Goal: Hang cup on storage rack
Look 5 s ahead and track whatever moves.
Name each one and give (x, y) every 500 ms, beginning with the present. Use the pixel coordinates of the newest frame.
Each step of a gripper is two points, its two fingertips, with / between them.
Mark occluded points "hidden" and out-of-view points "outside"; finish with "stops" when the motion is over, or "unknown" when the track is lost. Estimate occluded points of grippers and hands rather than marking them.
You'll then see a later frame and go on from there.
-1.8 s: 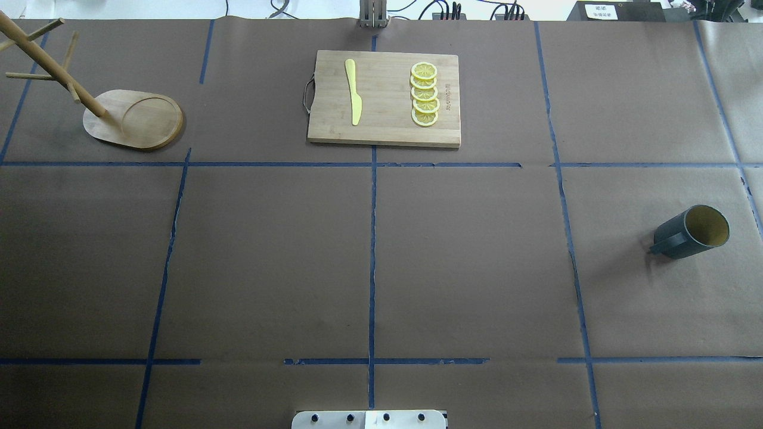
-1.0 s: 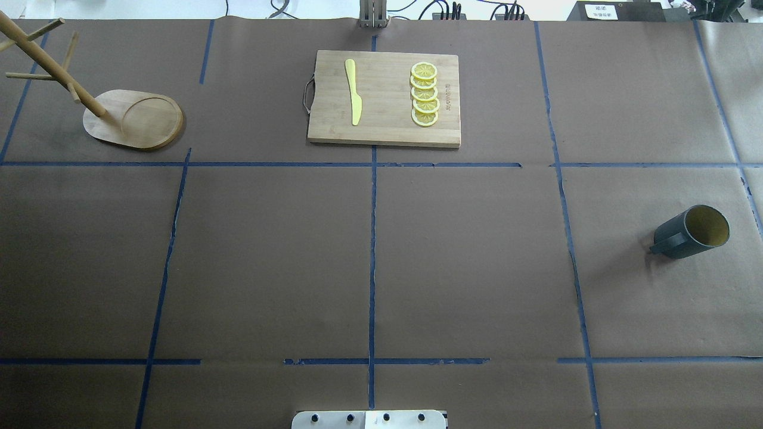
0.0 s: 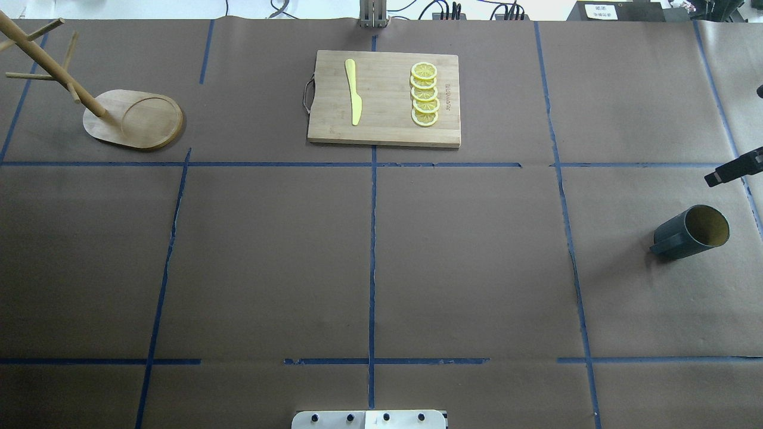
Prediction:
dark teal cup: (690, 232) (690, 232) (690, 232) (692, 233) (671, 228) (583, 222) (446, 228) (371, 247) (354, 254) stops
robot's right gripper: (719, 178)/(757, 165) (713, 212)/(750, 197) (707, 233)/(743, 219) (708, 235)/(725, 228) (704, 226)/(706, 226) (613, 221)/(615, 221) (472, 233)/(474, 233) (395, 252)/(397, 252) (380, 257)/(383, 257) (373, 246)/(410, 241) (431, 188)/(484, 179)

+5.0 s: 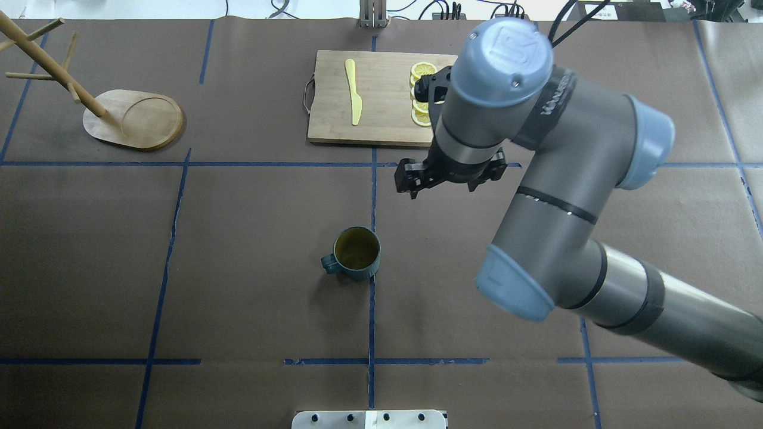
dark teal cup: (354, 254) (354, 254) (354, 254) (354, 254) (354, 254) (354, 254) (354, 254) (355, 253) (356, 252) (356, 250) (362, 239)
robot's left gripper: outside outside outside outside (108, 195)/(124, 226) (231, 222)/(245, 259) (305, 241)/(323, 282) (328, 243)/(347, 283) (328, 248)/(345, 284) (337, 260)/(342, 272) (345, 255)/(350, 264)
robot's right gripper: (422, 192)/(475, 184) (603, 147)/(649, 125) outside outside outside stops

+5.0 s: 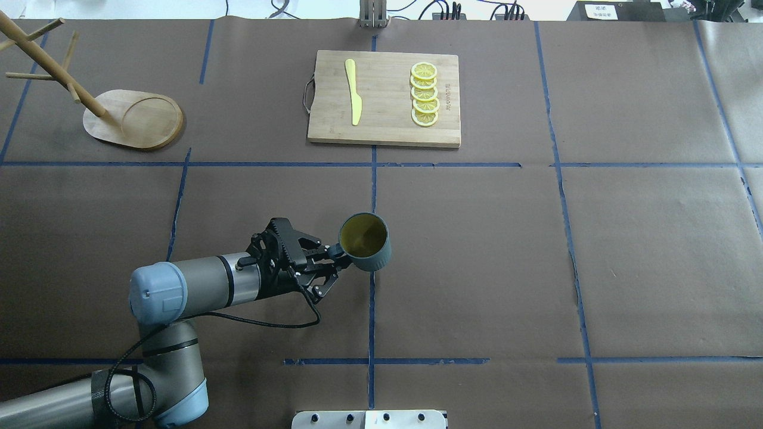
dark teal cup: (362, 242) (353, 203) (312, 140) (259, 72) (175, 17) (115, 6) (87, 14) (72, 24) (64, 33) (65, 40) (66, 41)
robot's left gripper: (345, 256)/(349, 265) (343, 233)/(350, 237) (324, 178)/(328, 174) (274, 98)/(272, 87) (189, 35)/(182, 23) (124, 9)/outside (98, 22)/(87, 11) (86, 37)/(76, 27) (79, 46)/(69, 36) (78, 54)/(67, 43) (86, 72)/(44, 33)

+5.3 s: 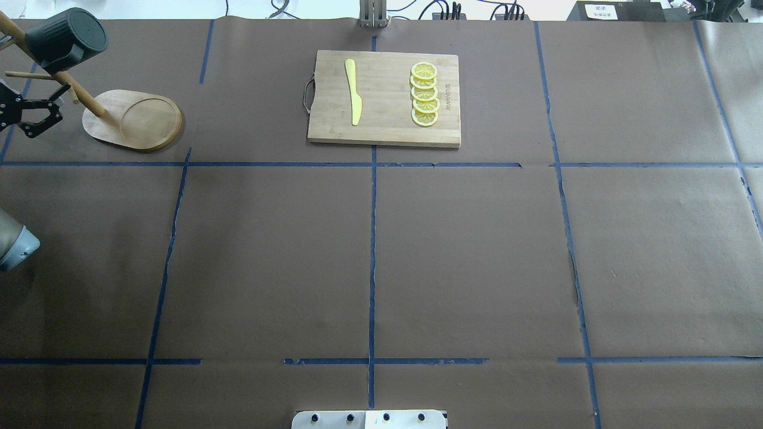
robot's left gripper: (70, 83)/(18, 38) (35, 122)/outside (58, 137)/(27, 106) outside outside outside outside outside outside outside outside

